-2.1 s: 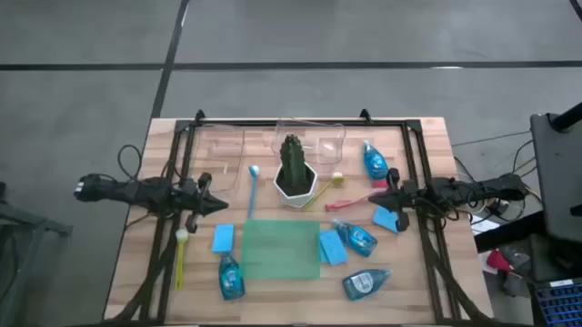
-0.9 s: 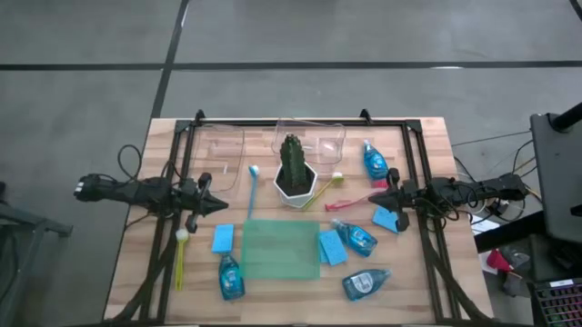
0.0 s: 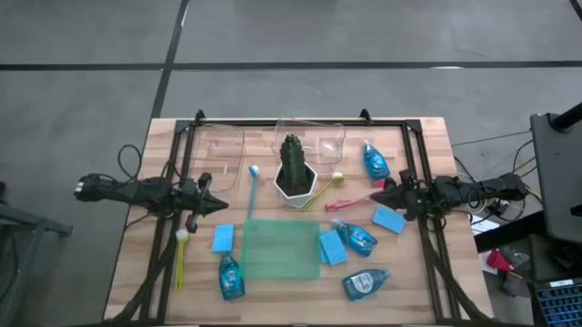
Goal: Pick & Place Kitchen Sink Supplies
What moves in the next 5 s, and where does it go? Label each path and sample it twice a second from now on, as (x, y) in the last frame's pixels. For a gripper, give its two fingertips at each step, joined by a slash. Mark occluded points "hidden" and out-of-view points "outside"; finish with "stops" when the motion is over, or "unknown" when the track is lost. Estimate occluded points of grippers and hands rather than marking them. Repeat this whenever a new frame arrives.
blue dish soap bottle: (356, 238) (356, 238) (356, 238) (356, 238) (355, 238) (354, 236) (352, 234) (349, 229) (342, 213) (336, 193) (330, 173)
robot's left gripper: (229, 209)/(229, 209) (229, 209)/(229, 209) (229, 209)/(229, 209) (229, 209)/(229, 209) (229, 209)/(229, 209) (229, 209)/(229, 209) (229, 209)/(229, 209) (229, 209)/(229, 209) (229, 209)/(229, 209) (229, 200)/(229, 200) (195, 158)/(195, 158)
robot's right gripper: (370, 197)/(370, 197) (365, 197)/(365, 197) (358, 222)/(361, 221) (352, 234)/(361, 220) (359, 248)/(367, 230) (357, 250)/(364, 232) (353, 243)/(358, 230) (351, 242)/(356, 229) (338, 227)/(343, 214) (325, 194)/(331, 180) (322, 184)/(328, 170)

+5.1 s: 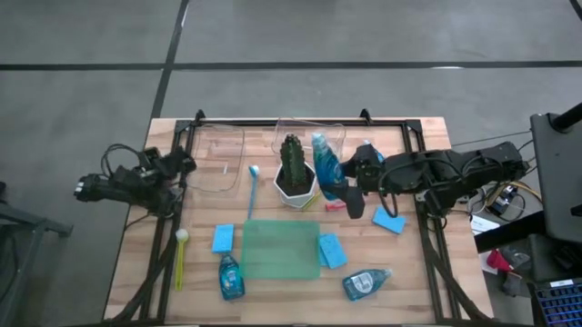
blue dish soap bottle: (328, 169) (306, 169) (283, 168) (266, 168) (266, 166) (264, 166) (264, 166) (252, 158) (237, 147) (218, 138) (213, 139)
robot's left gripper: (190, 152)/(190, 152) (184, 143)/(182, 143) (219, 136)/(210, 147) (247, 137)/(245, 151) (257, 140)/(255, 155) (253, 135)/(251, 149) (252, 138)/(252, 144) (244, 135)/(243, 141) (219, 118)/(219, 124) (208, 115)/(215, 119) (203, 119)/(212, 120)
robot's right gripper: (320, 185)/(325, 171) (291, 197)/(296, 181) (270, 190)/(277, 172) (260, 184)/(268, 165) (260, 182)/(269, 164) (259, 184)/(268, 166) (259, 183)/(268, 165) (258, 185)/(267, 162) (262, 184)/(272, 156) (261, 179)/(271, 150) (281, 158)/(292, 125)

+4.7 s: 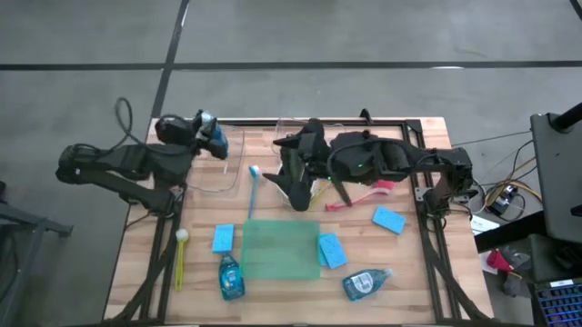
blue dish soap bottle: (214, 137) (213, 140) (216, 141) (220, 142) (224, 144) (227, 143) stops
robot's left gripper: (206, 115)/(215, 117) (205, 125)/(213, 124) (207, 126)/(215, 124) (213, 128)/(221, 126) (216, 127)/(224, 125) (219, 129)/(228, 126) (214, 125)/(227, 121) (216, 116)/(226, 114) (223, 105)/(221, 108) (216, 106)/(206, 112) (217, 107)/(208, 112)
robot's right gripper: (264, 173)/(274, 143) (299, 147)/(309, 113) (333, 134)/(343, 99) (336, 133)/(346, 99) (336, 130)/(347, 96) (336, 129)/(347, 95) (336, 127)/(350, 94) (359, 117)/(380, 99) (357, 133)/(378, 124) (361, 150)/(381, 141) (367, 159)/(385, 152)

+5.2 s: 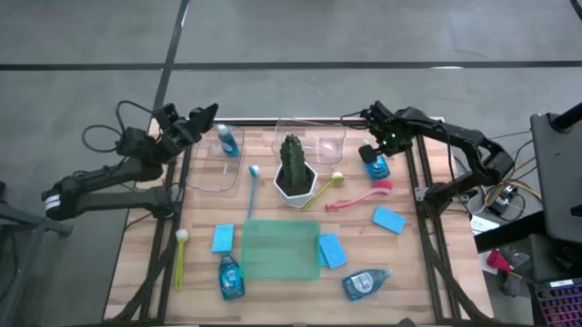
blue dish soap bottle: (375, 162) (375, 161) (374, 157) (372, 141) (371, 118) (340, 117) (310, 115) (287, 120) (271, 128) (255, 137) (255, 139)
robot's left gripper: (218, 106)/(209, 112) (219, 104)/(211, 109) (219, 104)/(211, 109) (219, 102)/(211, 106) (218, 101)/(209, 104) (206, 88)/(193, 91) (220, 83)/(209, 94) (226, 76)/(216, 86) (239, 86)/(229, 94) (259, 100)/(249, 108) (258, 105)/(247, 111)
robot's right gripper: (368, 162)/(385, 156) (367, 170)/(384, 164) (368, 171)/(383, 166) (363, 157)/(376, 154) (359, 130)/(370, 127) (348, 117)/(352, 110) (306, 128)/(305, 116) (264, 155)/(262, 141) (249, 164)/(248, 151) stops

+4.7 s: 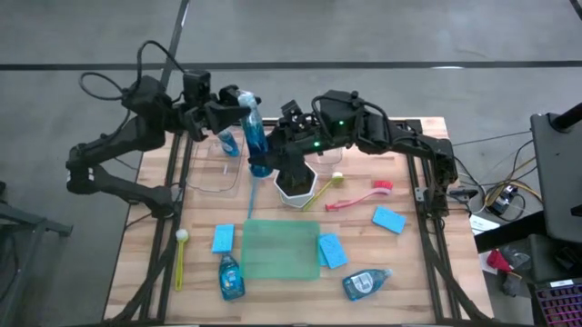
blue dish soap bottle: (255, 137) (255, 140) (254, 142) (219, 147) (207, 143) (214, 138) (224, 151) stops
robot's left gripper: (260, 103)/(250, 110) (258, 107)/(250, 111) (251, 108)/(244, 111) (224, 111)/(216, 115) (208, 105)/(209, 108) (214, 108)/(222, 112) (228, 123)/(229, 124) (232, 126)/(233, 127) (240, 136)/(243, 140) (243, 140)/(239, 149) (242, 112)/(238, 121)
robot's right gripper: (250, 160)/(250, 148) (250, 162)/(251, 150) (250, 163)/(251, 148) (258, 159)/(256, 141) (283, 148)/(275, 123) (285, 140)/(280, 112) (302, 122)/(297, 93) (305, 125)/(302, 94) (310, 157)/(308, 132) (340, 208)/(343, 186) (354, 239)/(370, 222)

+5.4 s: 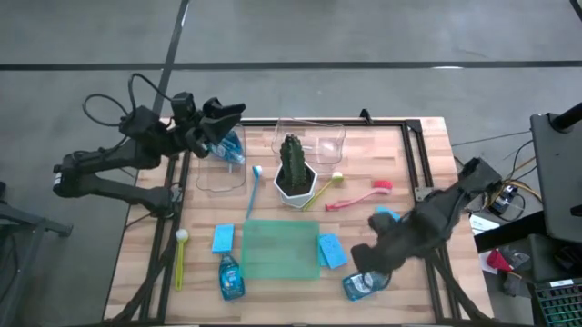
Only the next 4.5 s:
blue dish soap bottle: (366, 283) (366, 283) (366, 283) (366, 283) (366, 283) (353, 280) (327, 285) (294, 261) (276, 227) (270, 213)
robot's left gripper: (244, 107)/(240, 115) (236, 126)/(224, 137) (233, 139)/(218, 149) (241, 133)/(228, 143) (250, 134)/(239, 142) (256, 142)/(244, 149) (262, 170)/(251, 179) (249, 188)/(236, 204) (247, 184)/(240, 203) (257, 199)/(249, 217)
robot's right gripper: (363, 266)/(389, 258) (362, 287)/(389, 288) (383, 291)/(393, 267) (389, 287)/(387, 261) (386, 284)/(384, 266) (378, 286)/(377, 278) (354, 301)/(354, 293) (320, 283)/(323, 278) (293, 250)/(297, 251) (286, 236)/(291, 238)

